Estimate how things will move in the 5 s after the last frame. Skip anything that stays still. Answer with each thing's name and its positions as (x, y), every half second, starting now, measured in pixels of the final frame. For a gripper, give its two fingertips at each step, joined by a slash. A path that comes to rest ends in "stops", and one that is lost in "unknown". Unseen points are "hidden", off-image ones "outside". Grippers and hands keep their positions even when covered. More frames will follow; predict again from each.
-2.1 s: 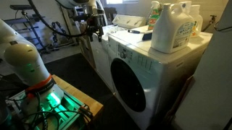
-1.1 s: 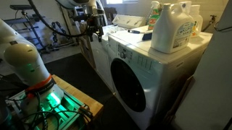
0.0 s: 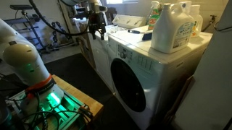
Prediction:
gripper: (103, 40)/(95, 40) (115, 27)/(108, 26) (129, 8)/(123, 10) (134, 5)/(127, 7) outside outside outside (173, 3)/(166, 1) (173, 5)/(166, 3) (171, 5)/(167, 4) outside

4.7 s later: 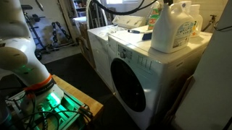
white jug cap: (167, 4) hidden hidden (131, 7) (127, 15) (129, 19) (133, 24) (135, 27) (135, 29) stops
gripper: (171, 5)/(167, 4) outside outside (133, 9)/(130, 9) (129, 17)/(126, 17) (130, 21)/(127, 21) (135, 25)/(132, 24) (136, 29)/(134, 28) (137, 30)/(134, 30) (138, 28)/(133, 27) (128, 21)/(124, 20)

